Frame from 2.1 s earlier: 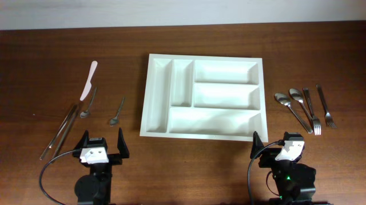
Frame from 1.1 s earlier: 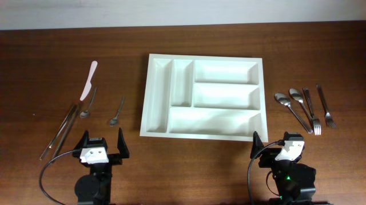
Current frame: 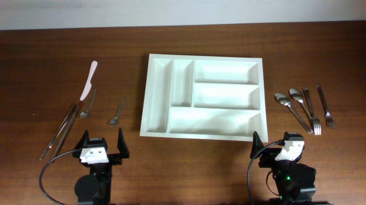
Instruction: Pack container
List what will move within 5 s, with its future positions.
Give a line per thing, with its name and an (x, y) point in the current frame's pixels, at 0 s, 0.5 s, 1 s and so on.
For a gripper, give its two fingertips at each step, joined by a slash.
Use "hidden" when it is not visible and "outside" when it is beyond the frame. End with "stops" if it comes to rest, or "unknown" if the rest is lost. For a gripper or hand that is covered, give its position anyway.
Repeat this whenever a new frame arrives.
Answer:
robot's right gripper: (255, 133)/(284, 133) (260, 130)/(288, 132) (297, 112)/(340, 113) (310, 92)/(343, 102) (297, 83)/(319, 97) (297, 81)/(320, 92) (319, 91)/(342, 108) (313, 92)/(339, 100) (308, 97)/(334, 101) (313, 99)/(340, 103) (321, 109)/(345, 116)

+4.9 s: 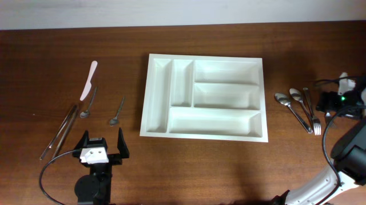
robot's right gripper: (318, 109)/(342, 114) (319, 113)/(340, 120) (319, 114)/(330, 118) (319, 112)/(329, 115) (321, 110)/(327, 112) (310, 105)/(323, 108) (305, 97)/(326, 105) (313, 101)/(333, 112) (320, 104)/(338, 116) (321, 104)/(329, 109) (317, 103)/(326, 108)

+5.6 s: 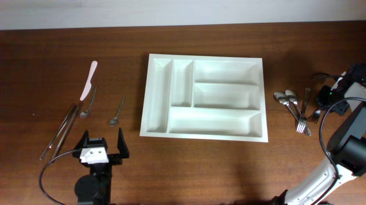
metal fork: (323, 105) (330, 97) (319, 79) (280, 80) (241, 86) (231, 93) (224, 97) (223, 99) stops
robot's right gripper: (322, 105)/(322, 106) (327, 99)/(327, 99) (320, 76)/(320, 76) (262, 73)/(262, 73) (233, 89)/(233, 89) (226, 93)/(226, 93) (221, 99)/(221, 94) (220, 78)/(224, 70) (271, 64)/(296, 65) (284, 89)/(305, 100) (305, 101)/(330, 115)

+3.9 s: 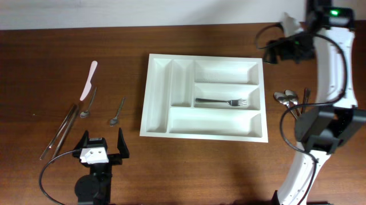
metal fork: (304, 112) (304, 112) (304, 112) (304, 112) (304, 112) (304, 112) (304, 111) (301, 111) (302, 108) (306, 100) (294, 87)
robot's right gripper: (266, 61)/(291, 59) (280, 88)/(301, 97) (305, 100)/(330, 113) (304, 107)/(327, 121) (304, 98)/(325, 110) (299, 101)/(316, 110) (304, 104)/(306, 105) (304, 104)/(305, 104) (307, 98)/(307, 98) (311, 89)/(311, 89) (297, 77)/(297, 77)

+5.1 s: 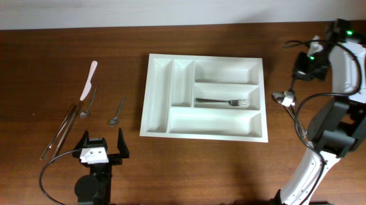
metal fork: (292, 85) (264, 86) (240, 88) (229, 94) (224, 98) stops
robot's right gripper: (292, 76)/(292, 76) (265, 75)/(266, 75) (251, 83)/(251, 84) (233, 89)/(233, 89) (231, 87)/(232, 91) (269, 88)/(274, 91) (275, 87)/(295, 89) (284, 103)/(302, 107) (278, 109)/(296, 113) (278, 105)/(295, 108) (276, 104)/(293, 105)

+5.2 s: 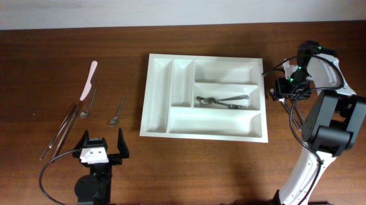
large metal spoon: (285, 107) (285, 107) (284, 107) (283, 106) (284, 101) (288, 90) (270, 65) (247, 59) (228, 59) (224, 65) (227, 70)
robot's right gripper: (274, 99)/(290, 100) (271, 99)/(288, 99) (275, 104)/(286, 104) (281, 104)/(282, 104) (281, 104)/(282, 104) (287, 88)/(287, 88) (269, 62)/(270, 62) (232, 46)/(232, 46) (232, 58)/(232, 58) (226, 66)/(226, 66) (229, 55)/(233, 68)

